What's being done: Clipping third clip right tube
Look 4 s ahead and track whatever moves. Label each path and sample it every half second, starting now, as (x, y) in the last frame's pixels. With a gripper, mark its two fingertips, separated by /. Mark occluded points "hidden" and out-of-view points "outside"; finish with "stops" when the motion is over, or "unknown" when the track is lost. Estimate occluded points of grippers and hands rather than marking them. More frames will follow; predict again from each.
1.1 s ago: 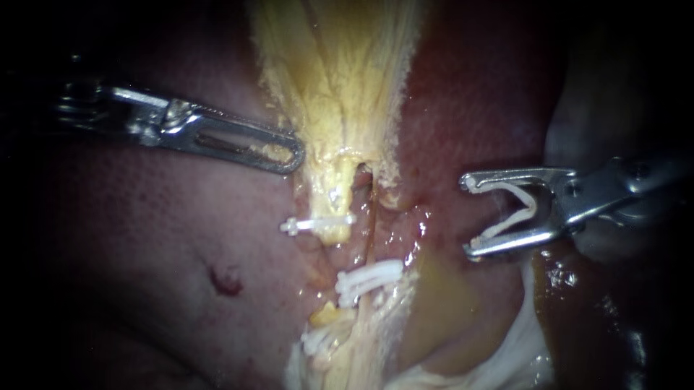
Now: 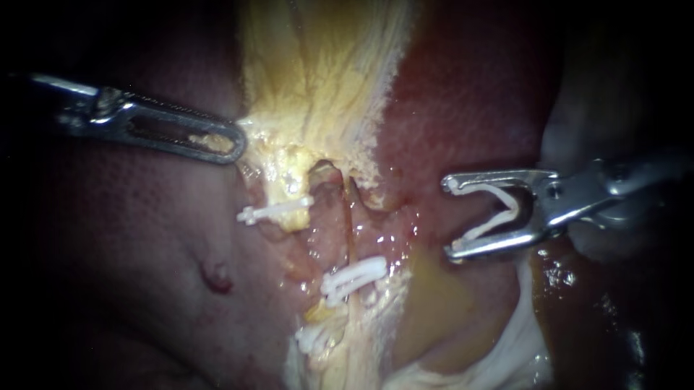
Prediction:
white surgical clip: (487, 214) (438, 216) (389, 217) (365, 221) (360, 226) (357, 231) (360, 231) (364, 225) (369, 219)
right gripper (clip applier): (444, 182)/(449, 256) (397, 187)/(402, 253) (350, 193)/(355, 250) (325, 198)/(330, 253) (318, 204)/(325, 259) (314, 209)/(323, 265) (316, 208)/(325, 266) (317, 213)/(324, 252) (317, 220)/(322, 235)

